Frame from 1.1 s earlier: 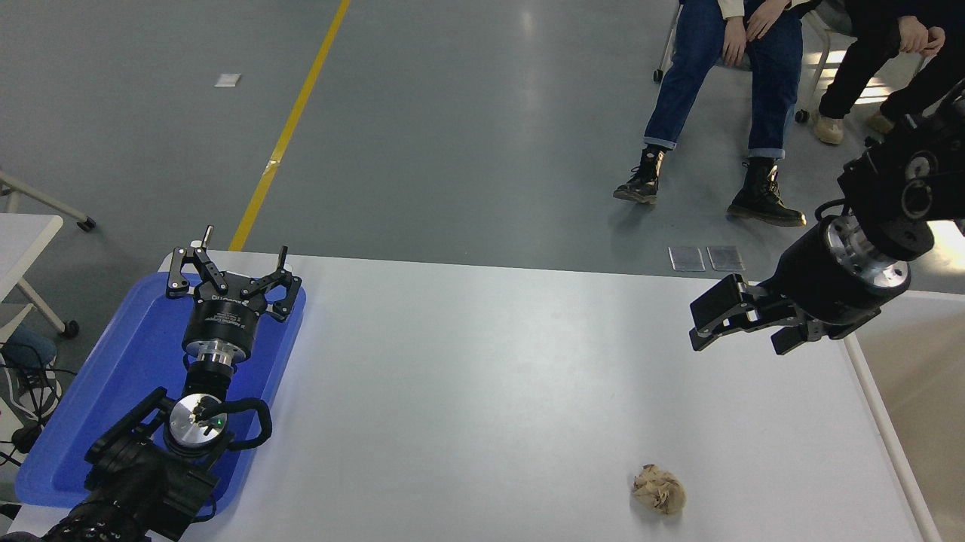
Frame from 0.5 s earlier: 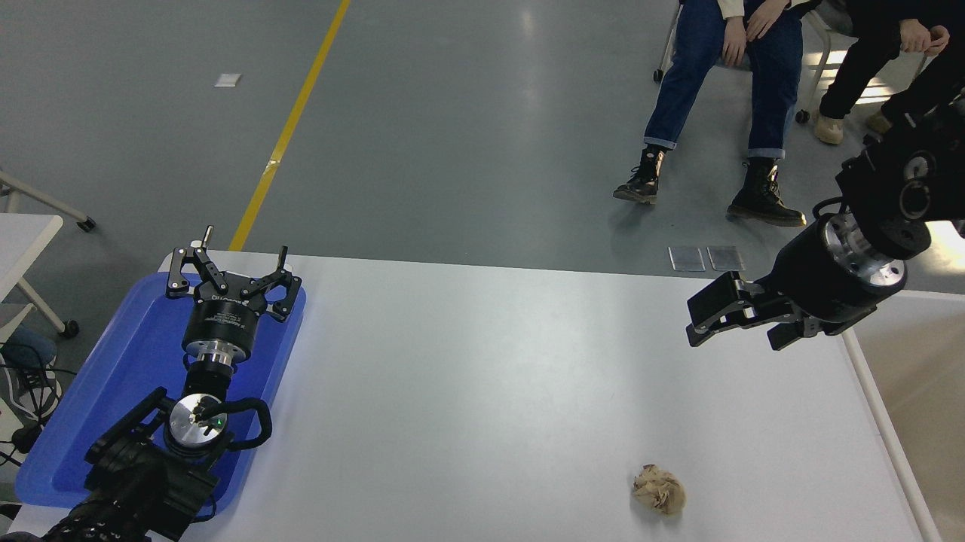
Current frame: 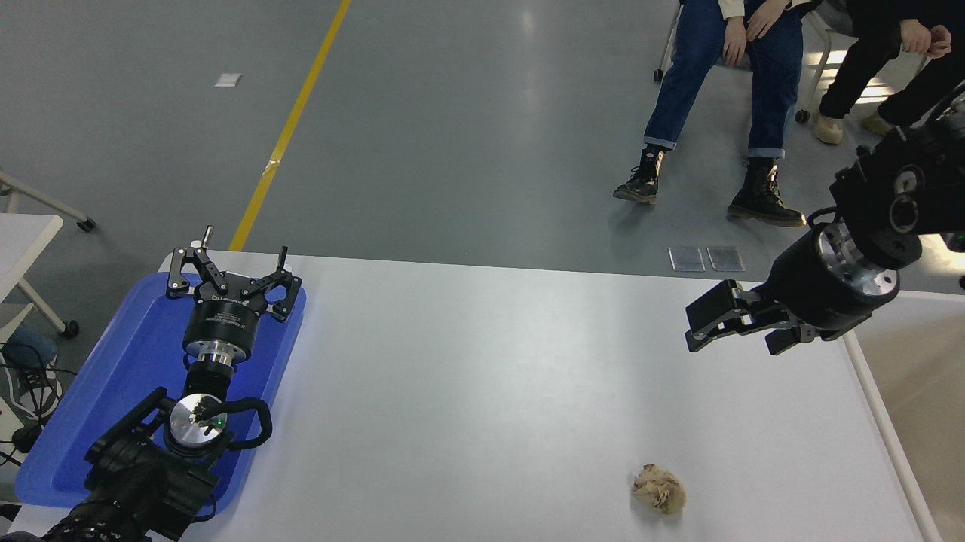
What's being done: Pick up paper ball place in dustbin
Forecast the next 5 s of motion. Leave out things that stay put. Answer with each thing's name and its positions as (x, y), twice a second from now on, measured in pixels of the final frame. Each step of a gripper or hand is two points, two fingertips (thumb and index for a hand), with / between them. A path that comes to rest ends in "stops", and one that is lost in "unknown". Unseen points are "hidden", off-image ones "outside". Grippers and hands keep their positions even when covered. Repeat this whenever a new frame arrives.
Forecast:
crumpled brown paper ball: (657, 489) (657, 489) (657, 489) (657, 489) (657, 489) (665, 492) (676, 489) (721, 432) (766, 351) (816, 314) (880, 281)
left hand of person in cream sweater: (743, 53)/(737, 65) (743, 53)/(737, 65) (743, 53)/(737, 65) (743, 53)/(737, 65) (743, 53)/(737, 65) (743, 53)/(737, 65) (743, 53)/(737, 65) (743, 53)/(737, 65) (743, 53)/(737, 65) (734, 51)/(724, 64) (720, 49)/(704, 63)
right hand of person in cream sweater: (752, 21)/(748, 39) (752, 21)/(748, 39) (752, 21)/(748, 39) (752, 21)/(748, 39) (752, 21)/(748, 39) (752, 21)/(748, 39) (752, 21)/(748, 39) (752, 21)/(748, 39) (752, 21)/(748, 39) (761, 32)/(760, 49) (773, 50)/(778, 64)
hand of person in black: (926, 42)/(917, 54) (925, 41)/(915, 53) (927, 22)/(918, 35) (911, 47)/(901, 59) (904, 53)/(892, 64) stops
robot's right gripper: (695, 339)/(769, 342) (682, 367)/(752, 371) (639, 415)/(701, 421) (625, 444)/(680, 441) (636, 475)/(687, 466) (656, 494)/(670, 491) (665, 498)/(665, 498) (714, 441)/(714, 441) (756, 357)/(756, 357) (777, 311)/(777, 311) (832, 291)/(832, 291)

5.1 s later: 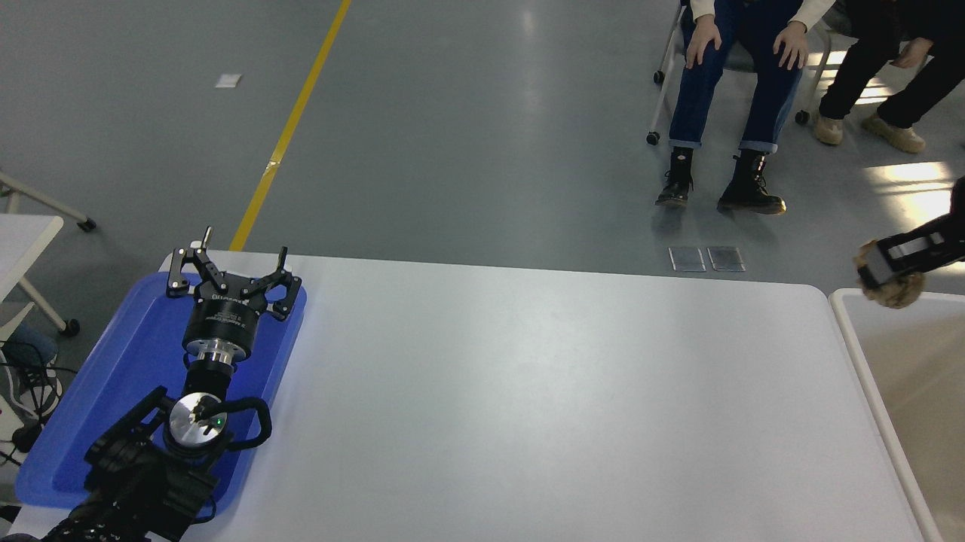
crumpled brown paper ball: (890, 275) hidden hidden hidden (962, 410) (953, 413) hidden hidden hidden hidden hidden
left hand of person in cream sweater: (718, 48)/(701, 63) (725, 51)/(704, 68) (726, 67)/(706, 81) (728, 80)/(706, 93) (733, 86)/(708, 98) (741, 81)/(717, 92) (749, 97)/(726, 110) (754, 133)/(732, 149) (775, 178)/(755, 194) outside (938, 227)/(942, 244)
right hand of person in cream sweater: (775, 53)/(781, 66) (786, 59)/(791, 72) (792, 76)/(801, 90) (796, 91)/(806, 107) (797, 99)/(808, 116) (797, 95)/(807, 110) (806, 116)/(811, 133) (824, 154)/(831, 172) (843, 177)/(858, 196) (866, 219)/(891, 239) (897, 264)/(916, 280)
robot's right gripper: (854, 283)/(854, 283) outside outside outside outside (928, 416)/outside (925, 401)/outside (878, 310)/(948, 315) (779, 223)/(813, 259) (729, 158)/(714, 216) (724, 169)/(681, 219)

